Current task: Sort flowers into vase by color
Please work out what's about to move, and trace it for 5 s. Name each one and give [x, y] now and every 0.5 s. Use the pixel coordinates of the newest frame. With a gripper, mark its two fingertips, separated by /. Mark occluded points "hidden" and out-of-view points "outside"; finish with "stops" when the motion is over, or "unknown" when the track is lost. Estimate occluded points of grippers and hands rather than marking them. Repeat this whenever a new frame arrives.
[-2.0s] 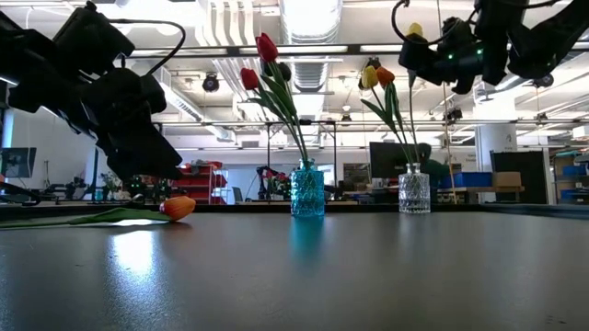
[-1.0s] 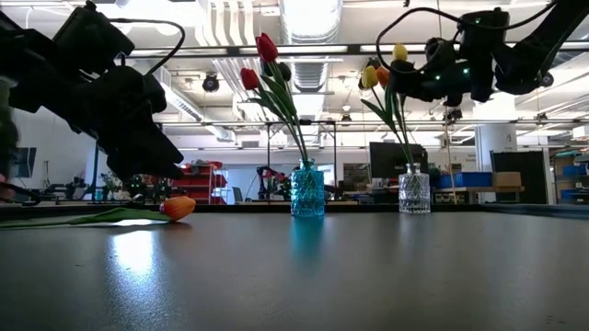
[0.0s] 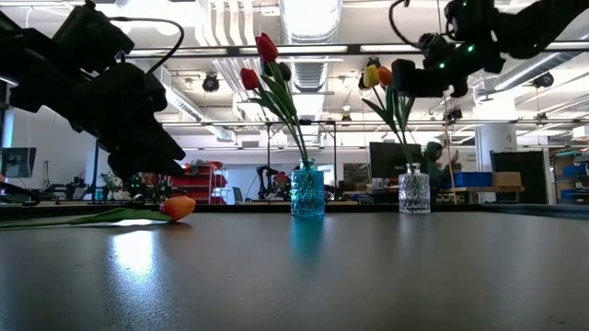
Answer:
orange tulip: [110, 216] [110, 216] [120, 198] [129, 181] [153, 150] [236, 67] [301, 51] [317, 48] [353, 51] [397, 54] [411, 75]
left gripper: [184, 173]/[186, 155] [178, 177]/[179, 160] [161, 175]/[164, 163] [143, 174]/[150, 165] [148, 152]/[156, 147] [242, 50]/[245, 46] [310, 18]/[312, 14] [324, 16]/[325, 10] [301, 38]/[303, 28] [272, 65]/[276, 50] [250, 66]/[252, 49]
right gripper: [393, 81]/[414, 84] [413, 79]/[421, 77] [412, 73]/[422, 73] [411, 67]/[422, 68] [403, 60]/[413, 60] [365, 55]/[367, 41] [320, 47]/[318, 31] [312, 40]/[310, 32] [348, 39]/[349, 35] [393, 39]/[397, 37] [407, 63]/[412, 62]

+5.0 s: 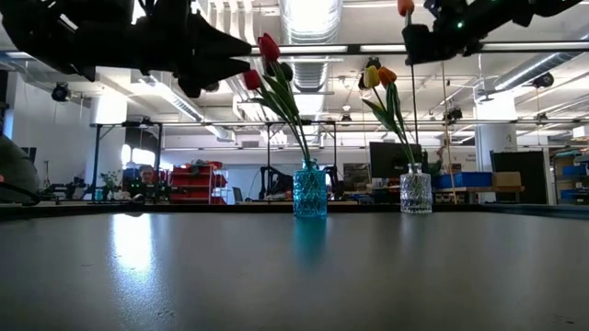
orange tulip: [411, 75] [411, 90] [411, 105] [413, 112] [413, 119] [412, 123] stops
left gripper: [250, 66]/[252, 49] [249, 66]/[250, 48] [247, 65]/[248, 48] [247, 67]/[248, 49] [247, 69]/[248, 51] [247, 70]/[248, 52] [247, 70]/[248, 52] [247, 70]/[248, 53] [240, 78]/[241, 69] [230, 90]/[230, 86] [206, 97]/[206, 93]
right gripper: [407, 63]/[412, 62] [407, 77]/[413, 76] [408, 91]/[413, 90] [410, 98]/[415, 97] [405, 103]/[417, 103] [407, 102]/[418, 97] [416, 96]/[420, 81] [426, 91]/[422, 64] [425, 92]/[421, 78] [417, 107]/[416, 104] [418, 122]/[418, 118]

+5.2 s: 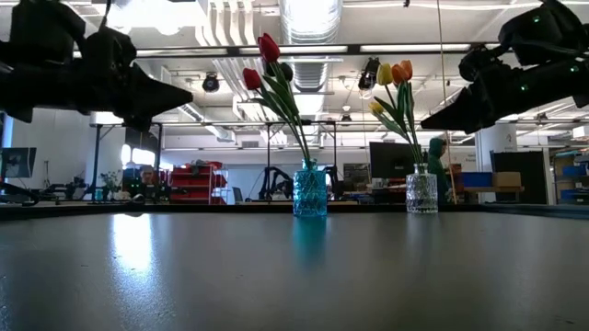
left gripper: [192, 98]/[192, 95] [185, 100]/[185, 97] [167, 98]/[167, 94] [162, 104]/[162, 100] [165, 118]/[165, 114] [166, 130]/[166, 125] [166, 135]/[166, 131] [166, 138]/[166, 134] [166, 138]/[166, 135] [166, 140]/[166, 137] [167, 135]/[167, 131]
right gripper: [421, 126]/[421, 122] [429, 120]/[429, 117] [446, 96]/[446, 92] [449, 97]/[449, 94] [446, 107]/[446, 103] stops

